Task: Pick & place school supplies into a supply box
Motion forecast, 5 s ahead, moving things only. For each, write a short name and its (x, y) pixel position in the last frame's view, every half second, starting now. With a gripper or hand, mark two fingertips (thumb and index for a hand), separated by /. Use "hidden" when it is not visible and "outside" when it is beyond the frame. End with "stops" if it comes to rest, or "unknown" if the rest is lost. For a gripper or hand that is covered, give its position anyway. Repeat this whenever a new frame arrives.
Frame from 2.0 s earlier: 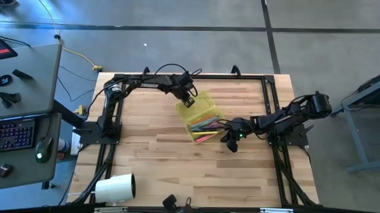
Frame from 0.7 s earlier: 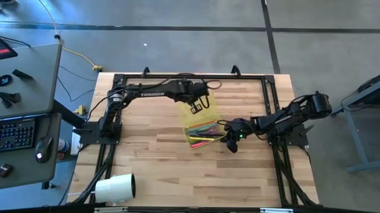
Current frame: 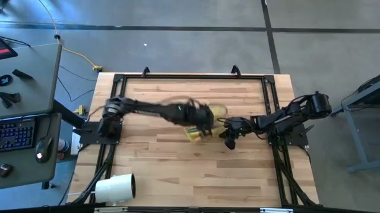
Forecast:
robot's left gripper: (202, 115)/(204, 119) (210, 131)/(213, 138) (204, 123)/(206, 127) (193, 122)/(194, 123) (194, 130)/(194, 131) (195, 129)/(197, 131) (190, 123)/(190, 123) (184, 111)/(185, 111) (191, 113)/(191, 113) (184, 111)/(186, 113) (167, 91)/(168, 94)
robot's right gripper: (219, 137)/(219, 137) (219, 137)/(219, 137) (218, 138)/(218, 138) (220, 128)/(220, 128) (219, 114)/(219, 114) (217, 117)/(217, 117) (212, 128)/(212, 128) (208, 132)/(208, 132) (208, 130)/(208, 130) (209, 132)/(209, 132) (219, 130)/(219, 130)

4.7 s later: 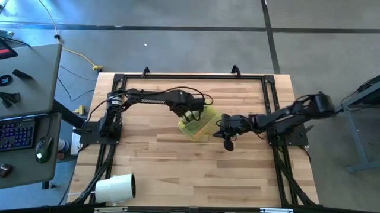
robot's left gripper: (180, 108)/(182, 111) (156, 87)/(157, 89) (156, 106)/(156, 107) (152, 111)/(152, 112) stops
robot's right gripper: (211, 136)/(211, 136) (234, 116)/(234, 116) (246, 115)/(246, 115) (244, 117)/(244, 117) (243, 122)/(243, 122) (241, 122)/(241, 122) (239, 125)/(239, 125) stops

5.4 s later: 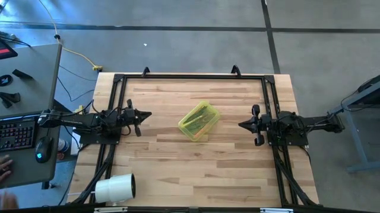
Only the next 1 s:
hand on the right: (1, 198)/(6, 191) (34, 143)/(43, 143) (41, 143)/(49, 143)

